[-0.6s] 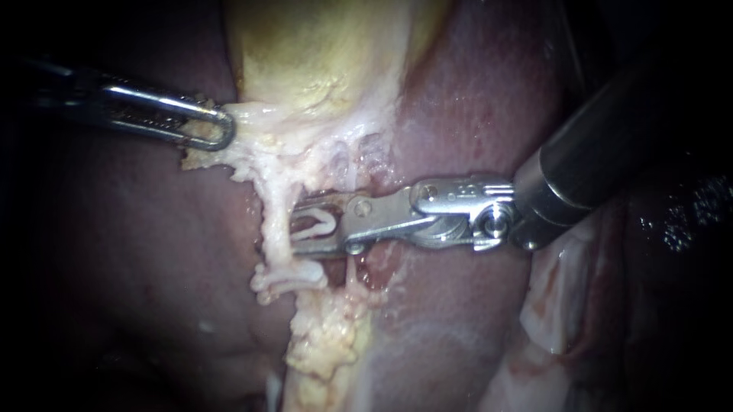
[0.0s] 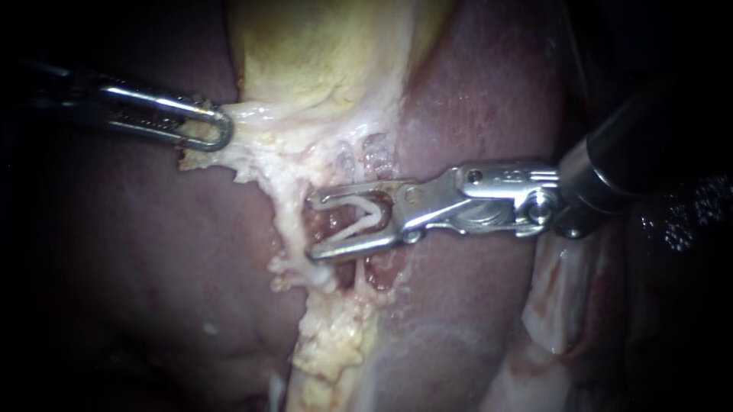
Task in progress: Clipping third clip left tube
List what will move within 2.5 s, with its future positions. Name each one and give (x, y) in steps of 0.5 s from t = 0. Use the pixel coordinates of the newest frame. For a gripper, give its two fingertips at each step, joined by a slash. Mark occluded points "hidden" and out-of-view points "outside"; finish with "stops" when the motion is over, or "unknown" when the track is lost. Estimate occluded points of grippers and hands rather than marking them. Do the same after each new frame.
white plastic clip: (345, 221) (326, 226) (307, 231) (293, 231) (288, 226) (283, 221)
right gripper: (307, 201)/(309, 255) (288, 206)/(289, 262) (270, 210)/(268, 268) (255, 210)/(252, 270) (247, 203)/(245, 263) (239, 196)/(237, 255)

